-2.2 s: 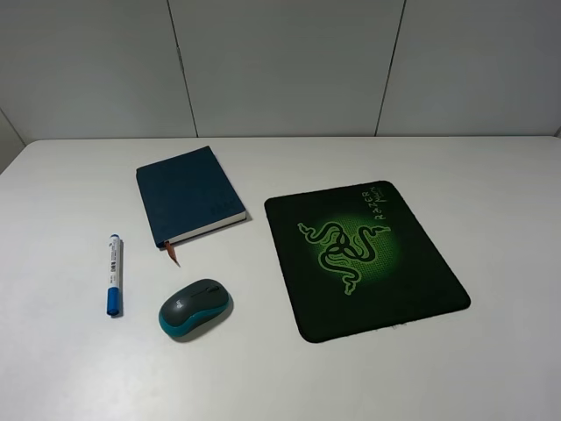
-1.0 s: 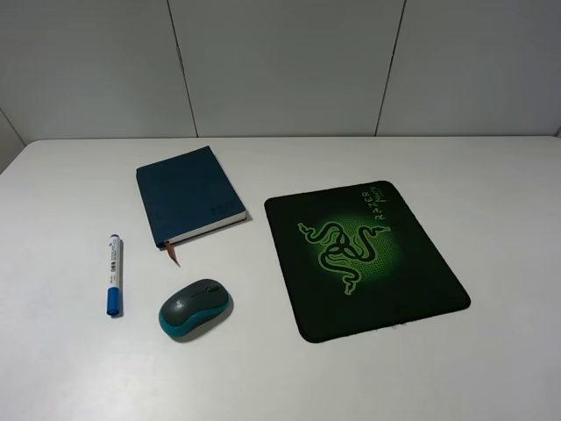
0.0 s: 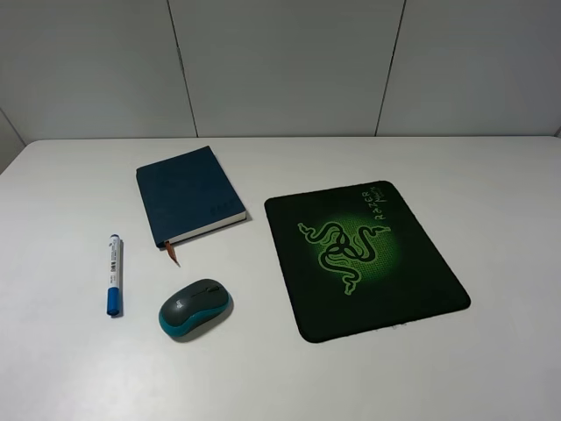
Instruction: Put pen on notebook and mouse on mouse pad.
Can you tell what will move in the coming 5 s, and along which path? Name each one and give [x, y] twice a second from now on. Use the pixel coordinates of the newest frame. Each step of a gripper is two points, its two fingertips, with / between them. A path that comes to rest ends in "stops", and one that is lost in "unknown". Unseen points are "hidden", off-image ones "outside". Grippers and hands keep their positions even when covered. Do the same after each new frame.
black robot gripper: outside outside outside [0, 269]/[34, 246] [5, 275]/[80, 255] [30, 282]/[109, 267] [61, 282]/[134, 270] [73, 281]/[145, 272] [73, 280]/[145, 272] [72, 279]/[144, 272] [85, 277]/[131, 272]

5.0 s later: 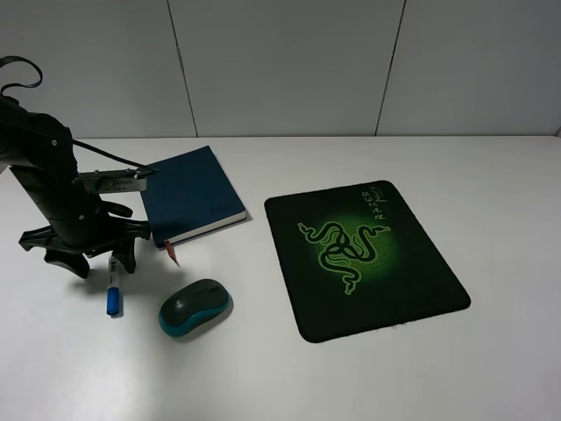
white marker pen with blue cap: [114, 275] [111, 277] [104, 275] [84, 264] [64, 222] [92, 183] [125, 166] [159, 172] [174, 182] [182, 188] [184, 189]
black robot gripper: [85, 277]/[131, 272] [100, 275]/[119, 273] [97, 271]/[112, 269] [80, 262]/[96, 259] [60, 220]/[78, 218] [87, 182]/[104, 180] [120, 166]/[135, 164] [153, 173]/[167, 171] [169, 182]/[182, 180] [177, 186]/[190, 184] [168, 187]/[199, 182]

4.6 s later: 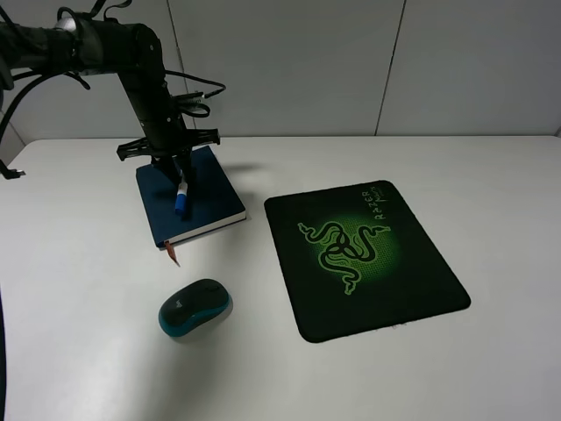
black robot gripper: [177, 186]/[190, 183] [164, 188]/[202, 181] [156, 189]/[210, 179] [148, 181]/[208, 171] [137, 155]/[201, 147] [141, 141]/[207, 134] [154, 144]/[220, 145] [175, 189]/[238, 217] [172, 237]/[225, 277] [169, 283]/[213, 334] [174, 286]/[213, 333]

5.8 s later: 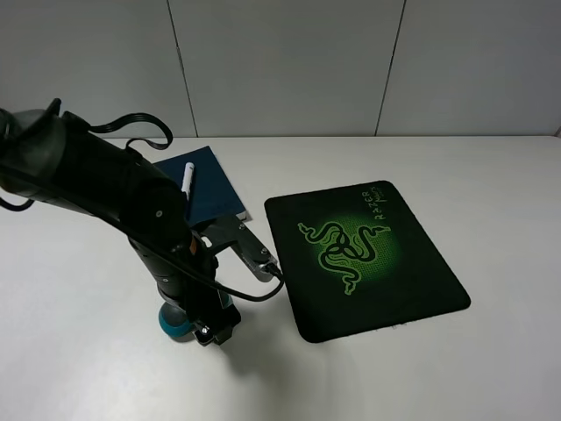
gray and teal computer mouse: [194, 308] [195, 311] [192, 311] [185, 310] [208, 274] [239, 229] [276, 203] [318, 208] [336, 226] [340, 228] [339, 230]
black robot gripper: [182, 290]/[213, 332] [187, 295]/[209, 329] [184, 295]/[206, 329] [178, 295]/[202, 330] [201, 259]/[229, 293] [232, 215]/[263, 245] [270, 189]/[299, 218] [312, 194]/[341, 223] [329, 212]/[354, 239] [333, 214]/[359, 241] [329, 213]/[362, 244]

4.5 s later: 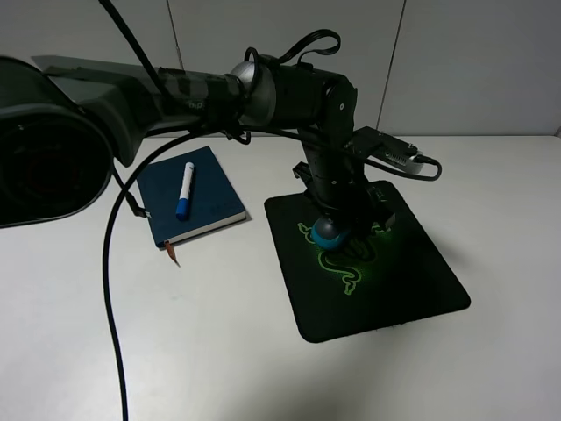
black robot gripper: [333, 214]/[359, 241] [330, 213]/[361, 244] [317, 210]/[369, 251] [309, 200]/[368, 240] [305, 174]/[369, 215] [236, 183]/[314, 221] [124, 216]/[221, 248] [53, 237]/[162, 266] outside outside outside

